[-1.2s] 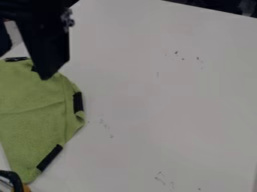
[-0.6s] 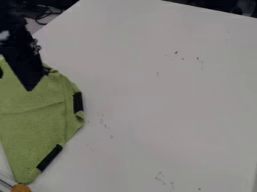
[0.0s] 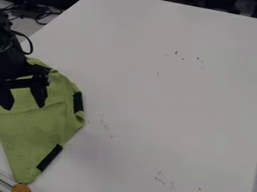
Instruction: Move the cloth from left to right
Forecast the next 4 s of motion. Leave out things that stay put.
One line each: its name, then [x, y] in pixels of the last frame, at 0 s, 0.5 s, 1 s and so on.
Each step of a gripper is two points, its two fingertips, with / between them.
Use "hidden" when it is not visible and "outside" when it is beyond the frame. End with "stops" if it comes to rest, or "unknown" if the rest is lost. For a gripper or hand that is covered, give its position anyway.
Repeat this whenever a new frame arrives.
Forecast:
green cloth with black tape: [31, 113] [31, 113] [32, 113] [57, 107] [105, 104] [142, 110] [155, 123] [146, 137] [146, 137]
black robot gripper: [8, 110]/[41, 107] [18, 118]/[48, 115] [23, 121]/[52, 117] [52, 115]/[80, 113] [101, 110]/[129, 112] [136, 116]/[165, 118] [147, 117]/[178, 121] [135, 100]/[171, 105] [123, 79]/[161, 84]

